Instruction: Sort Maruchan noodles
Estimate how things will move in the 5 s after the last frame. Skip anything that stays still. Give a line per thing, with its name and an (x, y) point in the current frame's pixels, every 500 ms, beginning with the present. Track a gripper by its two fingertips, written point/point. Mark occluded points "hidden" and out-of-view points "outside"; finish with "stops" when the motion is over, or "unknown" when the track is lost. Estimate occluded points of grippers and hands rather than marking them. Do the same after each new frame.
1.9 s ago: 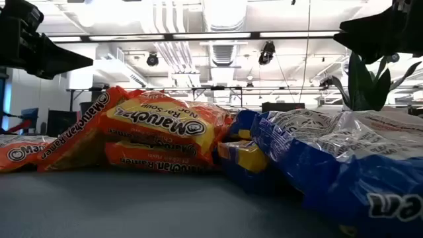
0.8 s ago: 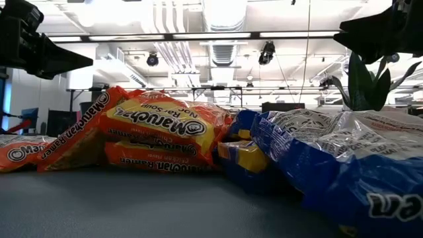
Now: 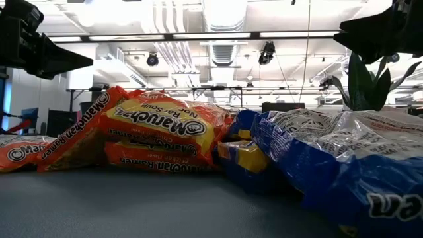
robot's left gripper: (92, 61)/(92, 61) (92, 61)/(92, 61) (92, 60)/(92, 60) (91, 23)/(91, 23) outside outside outside outside outside stops
robot's right gripper: (337, 39)/(331, 46) (337, 39)/(331, 46) (338, 31)/(331, 48) (327, 9)/(320, 30) outside/(288, 18) (280, 11)/(286, 29) (283, 58)/(297, 72) (322, 87)/(339, 96) (315, 89)/(331, 96) (314, 90)/(325, 94) (335, 100)/(325, 96)

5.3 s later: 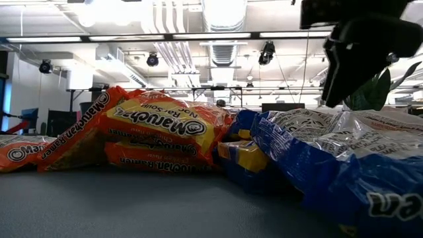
red and yellow ramen packet: hidden hidden hidden hidden hidden hidden hidden (291, 84) (240, 53) (211, 69) (214, 92)
robot's right gripper: (330, 110)/(326, 104) (330, 133)/(329, 123) (322, 147)/(322, 134) (322, 141)/(322, 133) (321, 139)/(322, 132) (321, 138)/(322, 131) (321, 136)/(322, 130) (290, 68)/(292, 64) (237, 48)/(241, 49) (211, 53)/(214, 58) (210, 84)/(213, 86)

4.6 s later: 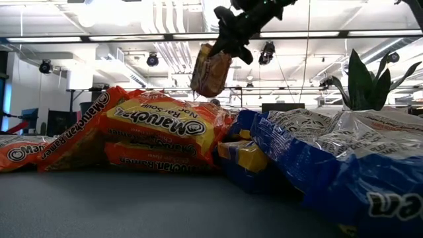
red and yellow ramen packet: (211, 70) (215, 98) (213, 113) hidden hidden hidden hidden hidden hidden hidden hidden
robot's left gripper: outside outside outside outside outside outside (146, 4)/(146, 4) (126, 19)/(126, 19) (85, 68)/(85, 68) (94, 84)/(85, 87) (80, 116)/(74, 136)
robot's right gripper: (210, 57)/(213, 61) (211, 88)/(214, 90) (212, 106)/(214, 106) (211, 114)/(214, 113) (217, 103)/(222, 103) (219, 51)/(222, 60) (262, 21)/(258, 33) (286, 4)/(278, 16) outside/(283, 8) outside/(284, 4) outside/(284, 4)

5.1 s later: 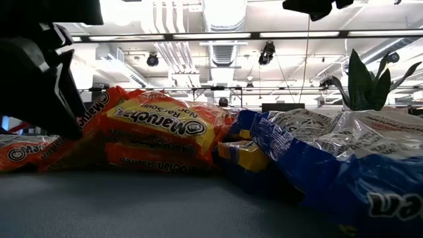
orange chicken ramen packet: (89, 131) (89, 131) (93, 131) (96, 130) (106, 93) (126, 46) (142, 60) (142, 84) (138, 96) (135, 106) hidden
robot's left gripper: (84, 115)/(80, 135) (89, 127)/(90, 145) (96, 132)/(99, 142) (98, 130)/(100, 134) (96, 89)/(98, 90) (117, 37)/(119, 37) (134, 53)/(136, 53) (133, 80)/(135, 79) (135, 90)/(136, 89) (133, 100)/(134, 99) (140, 113)/(142, 112)
robot's right gripper: outside/(284, 4) outside/(283, 4) outside/(283, 4) outside/(283, 4) outside/(283, 4) outside/(283, 2) outside/(283, 4) (295, 3)/(286, 13) (293, 7)/(285, 18) (287, 1)/(279, 11) outside/(280, 8)

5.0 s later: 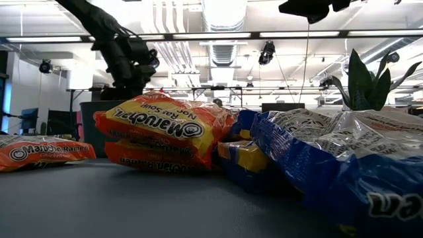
robot's left gripper: (140, 113)/(142, 112) (145, 119)/(147, 117) (134, 113)/(138, 112) (138, 110)/(141, 108) (181, 49)/(182, 46) (181, 24)/(180, 20) (167, 25)/(166, 23) (160, 31)/(159, 29) stops
robot's right gripper: outside/(280, 8) outside/(280, 9) outside/(280, 9) outside/(280, 9) (280, 7)/(278, 21) (267, 34)/(266, 52) (263, 72)/(260, 77) (242, 107)/(239, 101) (243, 125)/(239, 117) (235, 138)/(232, 129) (233, 134)/(232, 130)

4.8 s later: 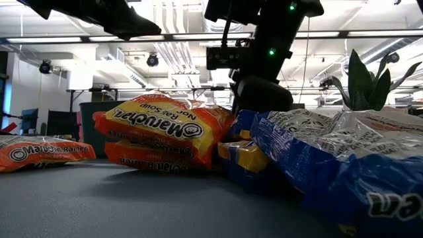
red roast beef ramen packet: hidden hidden (204, 73) (205, 62) (207, 65) (208, 85) (209, 104) (207, 112) (210, 114) hidden hidden
robot's left gripper: (160, 31)/(159, 30) (162, 27)/(160, 26) (164, 15)/(162, 15) (158, 3)/(156, 2) (143, 3)/(142, 0) (140, 6)/(138, 3) stops
robot's right gripper: (233, 136)/(232, 130) (224, 115)/(224, 114) (223, 54)/(223, 54) (224, 35)/(224, 35) (220, 40)/(220, 40) (214, 67)/(214, 67) (208, 82)/(208, 82) (208, 90)/(208, 90) (211, 93)/(215, 93) (212, 92)/(219, 93) (216, 92)/(217, 93)

